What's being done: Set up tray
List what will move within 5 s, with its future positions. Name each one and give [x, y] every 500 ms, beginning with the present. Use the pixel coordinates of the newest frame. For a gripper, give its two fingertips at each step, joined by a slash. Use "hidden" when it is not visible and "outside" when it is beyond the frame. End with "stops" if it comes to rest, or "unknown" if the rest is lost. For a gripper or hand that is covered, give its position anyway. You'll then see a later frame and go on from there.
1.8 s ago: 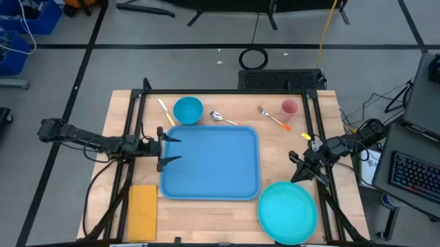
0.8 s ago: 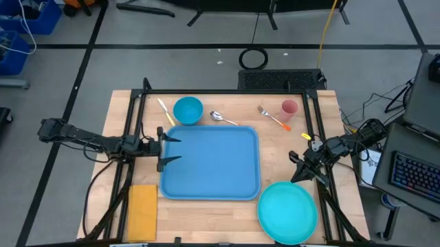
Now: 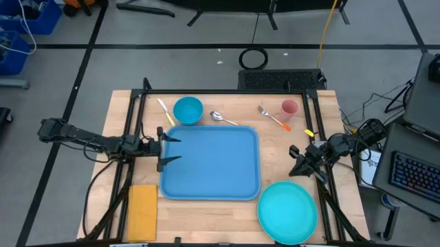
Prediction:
robot's left gripper: [182, 141]/[182, 156] [182, 141]/[182, 156] [182, 141]/[182, 156] [175, 133]/[171, 144] [175, 133]/[170, 144] [179, 134]/[179, 144] [179, 131]/[180, 140] [180, 139]/[180, 145] [181, 151]/[180, 152] [181, 145]/[181, 146] [181, 145]/[181, 146]
robot's right gripper: [289, 174]/[289, 174] [285, 164]/[285, 164] [278, 156]/[278, 156] [271, 156]/[271, 156] [268, 162]/[268, 162] [267, 171]/[267, 171] [261, 179]/[261, 179] [264, 203]/[264, 203] [272, 217]/[272, 217] [264, 229]/[265, 225] [263, 235]/[266, 227]

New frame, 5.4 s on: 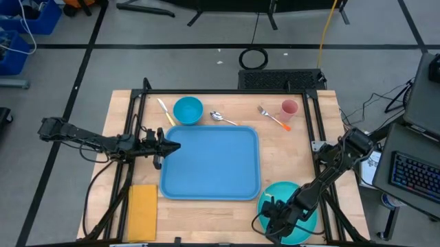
robot's right gripper: [266, 235]/[269, 227] [267, 239]/[270, 232] [267, 238]/[267, 238] [269, 237]/[269, 237] [265, 236]/[265, 236] outside outside [249, 239]/[251, 229] [255, 232]/[258, 223] [257, 230]/[260, 221] [259, 230]/[261, 223]

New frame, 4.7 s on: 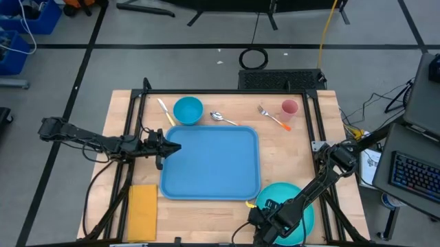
teal plate: [285, 213] [284, 209] [273, 200] [275, 194] [278, 184] [267, 168] [240, 156] [222, 153] [209, 155] [202, 155] [200, 156]
blue tray: [210, 163] [210, 163] [198, 158] stops
robot's left gripper: [181, 146]/[182, 147] [181, 146]/[182, 147] [181, 145]/[182, 147] [181, 146]/[182, 147] [181, 146]/[182, 147] [181, 146]/[182, 147] [182, 147]/[182, 149] [181, 152]/[180, 153] [176, 160]/[176, 162] stops
robot's right gripper: [258, 230]/[262, 222] [261, 229]/[262, 225] [266, 226]/[266, 226] [269, 218]/[269, 218] [271, 210]/[271, 209] [264, 194]/[264, 194] [240, 180]/[240, 180] [225, 176]/[225, 176] [218, 177]/[218, 177] [214, 176]/[214, 176] [214, 178]/[214, 178]

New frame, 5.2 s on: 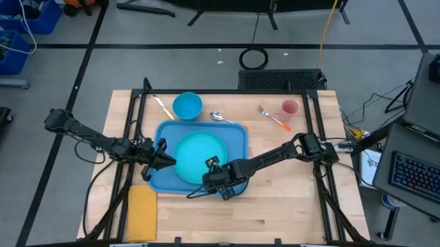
teal plate: [200, 157] [200, 157] [200, 157] [200, 157] [203, 159] [210, 165] [218, 173] [225, 179] [231, 182] stops
blue tray: [198, 158] [198, 158] [198, 158] [198, 158] [201, 160] [207, 166] [215, 173] [223, 179] [229, 183] stops
robot's right gripper: [213, 179]/[213, 178] [214, 184]/[213, 181] [231, 187]/[230, 184] [236, 189]/[236, 189] [240, 193]/[240, 193] [250, 200]/[250, 200] [257, 209]/[257, 209] [268, 214]/[268, 214] [272, 214]/[272, 214] [265, 203]/[265, 201] [247, 183]/[248, 176]

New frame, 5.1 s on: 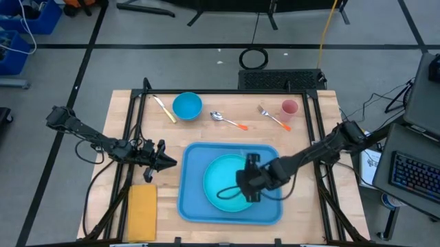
small blue bowl: [187, 106] [187, 106] [187, 106] [187, 106] [187, 106] [187, 106] [187, 106] [187, 106] [185, 106] [189, 113] [199, 124]
robot's left gripper: [177, 162]/[177, 164] [178, 163]/[177, 164] [178, 149]/[178, 151] [183, 134]/[183, 136] [193, 124]/[194, 126] [187, 112]/[193, 119] [188, 112]/[195, 121] [187, 115]/[194, 124] [189, 117]/[191, 119] [191, 124]/[192, 124] [199, 136]/[199, 136]
robot's right gripper: [241, 180]/[241, 173] [221, 156]/[220, 149] [218, 161]/[217, 155] [230, 185]/[228, 178] [246, 191]/[244, 185] stops

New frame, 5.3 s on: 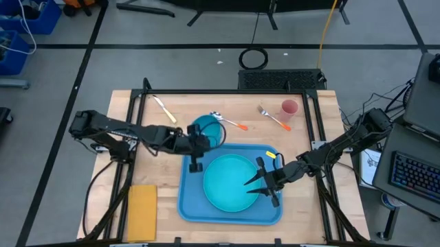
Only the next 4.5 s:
small blue bowl: [206, 131] [218, 152] [228, 170] [230, 176] [231, 178] stops
robot's left gripper: [209, 149]/[209, 149] [220, 174]/[220, 174] [224, 188]/[224, 189] [225, 194]/[225, 194] [226, 197]/[226, 197] [226, 196]/[225, 197] [229, 197]/[228, 198] [228, 196]/[227, 199] [229, 195]/[228, 198] [221, 181]/[221, 185]
robot's right gripper: [246, 192]/[244, 185] [251, 198]/[248, 192] [254, 202]/[251, 195] [254, 202]/[251, 195] [254, 202]/[251, 195] [254, 202]/[251, 195] [254, 202]/[251, 195] [254, 202]/[251, 195] [254, 202]/[251, 195] [249, 186]/[248, 180]

